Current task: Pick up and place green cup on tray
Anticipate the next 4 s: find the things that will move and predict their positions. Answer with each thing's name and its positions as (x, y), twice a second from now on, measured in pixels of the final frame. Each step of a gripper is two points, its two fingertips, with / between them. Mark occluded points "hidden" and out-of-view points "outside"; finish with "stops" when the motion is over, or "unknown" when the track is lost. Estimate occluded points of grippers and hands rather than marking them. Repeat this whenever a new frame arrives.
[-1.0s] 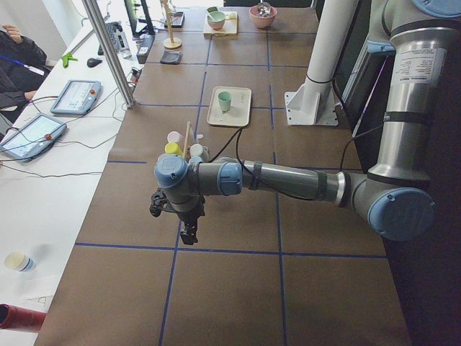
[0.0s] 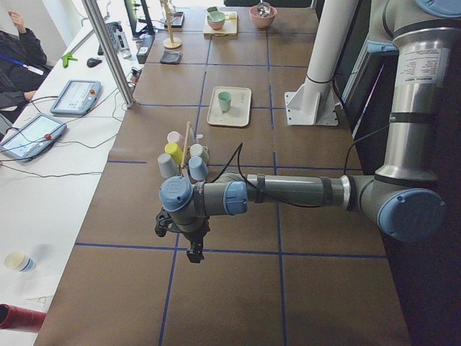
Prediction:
robot's left gripper: (202, 258)/(207, 232) (202, 260)/(208, 234) (204, 264)/(210, 238) (200, 267)/(206, 240) (199, 266)/(204, 238) stops

